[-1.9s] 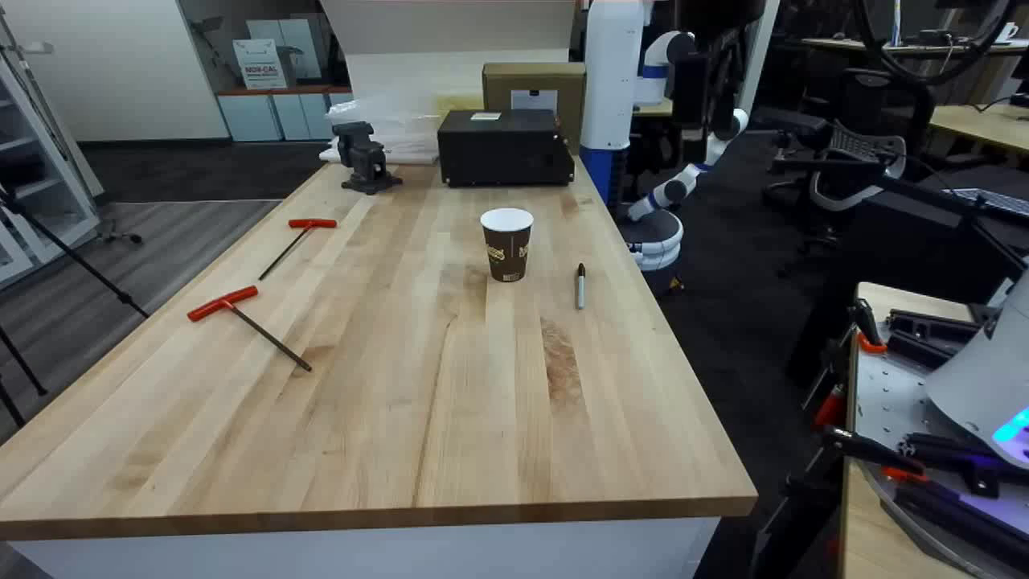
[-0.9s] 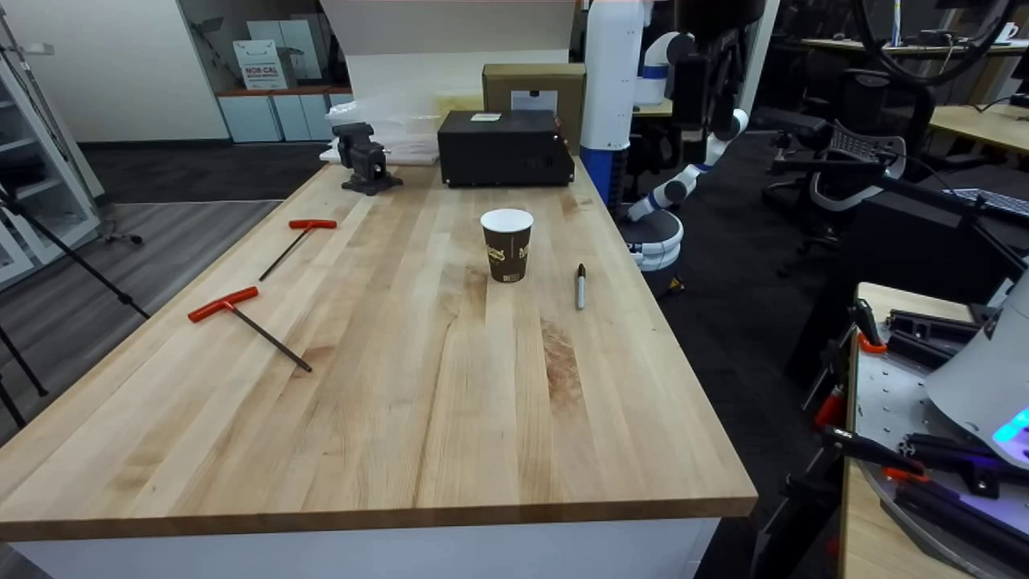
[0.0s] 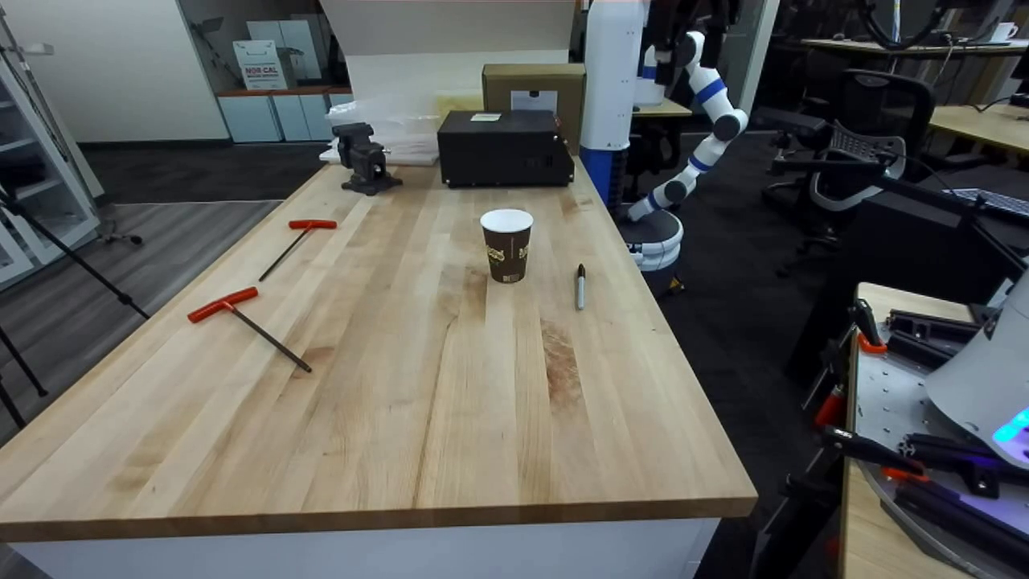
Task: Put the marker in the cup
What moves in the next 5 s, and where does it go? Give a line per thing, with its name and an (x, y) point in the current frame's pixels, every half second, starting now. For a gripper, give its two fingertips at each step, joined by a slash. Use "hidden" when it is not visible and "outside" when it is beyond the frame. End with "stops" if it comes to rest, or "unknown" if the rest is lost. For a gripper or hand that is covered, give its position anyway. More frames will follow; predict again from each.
gripper: (705, 66)/(665, 82) (626, 70)/(575, 66) (585, 124)/(532, 121) (582, 140)/(529, 136) (573, 155)/(519, 149) (576, 168)/(522, 161) (588, 200)/(535, 196) (609, 231)/(556, 228) (612, 244)/(563, 237) (606, 255)/(560, 247) (602, 262)/(559, 256)

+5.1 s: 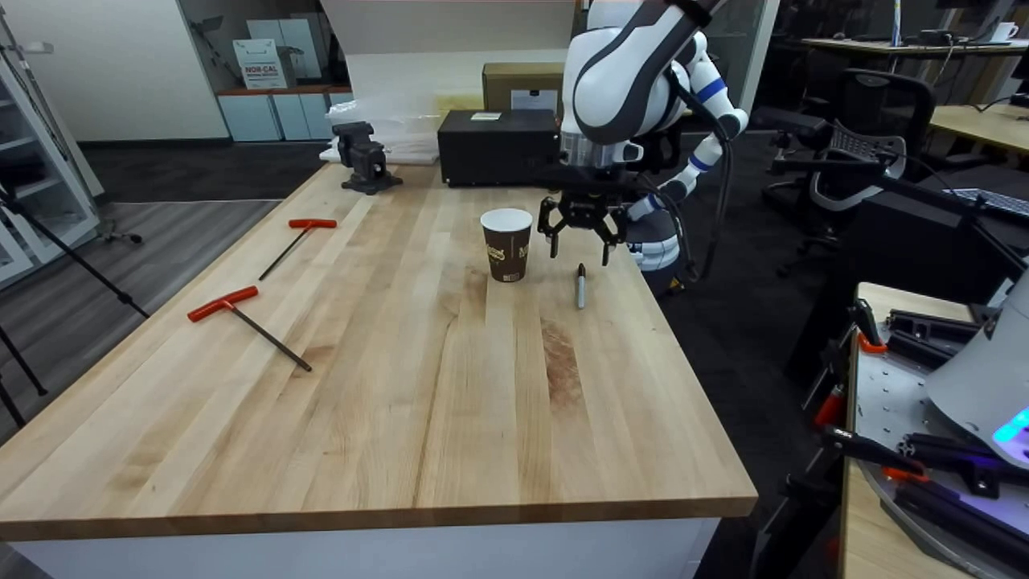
grey marker with black cap: (580, 286) (580, 286) (578, 286) (573, 285) (579, 281) (581, 251) (593, 198) (581, 157) (569, 143) (551, 149) (545, 154)
gripper: (603, 262)/(558, 256) (604, 274)/(561, 268) (588, 274)/(568, 271) (584, 273)/(577, 272) (589, 270)/(582, 269) (592, 241)/(585, 241) (602, 178)/(594, 177) (581, 133)/(574, 133) (564, 118)/(556, 118) (538, 121)/(531, 122) (537, 128)/(530, 129)

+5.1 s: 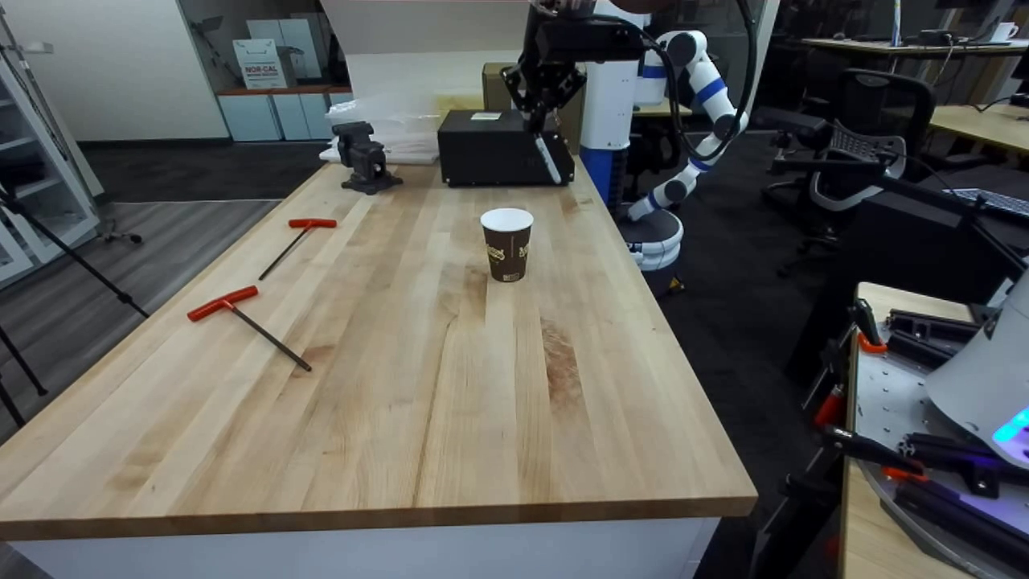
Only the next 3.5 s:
grey marker with black cap: (545, 154) (516, 155) (498, 168) (501, 180) stops
gripper: (535, 129)/(528, 130) (499, 122)/(493, 123) (481, 139)/(475, 140) (487, 152)/(481, 153) (494, 151)/(488, 152) (490, 154)/(484, 155) stops

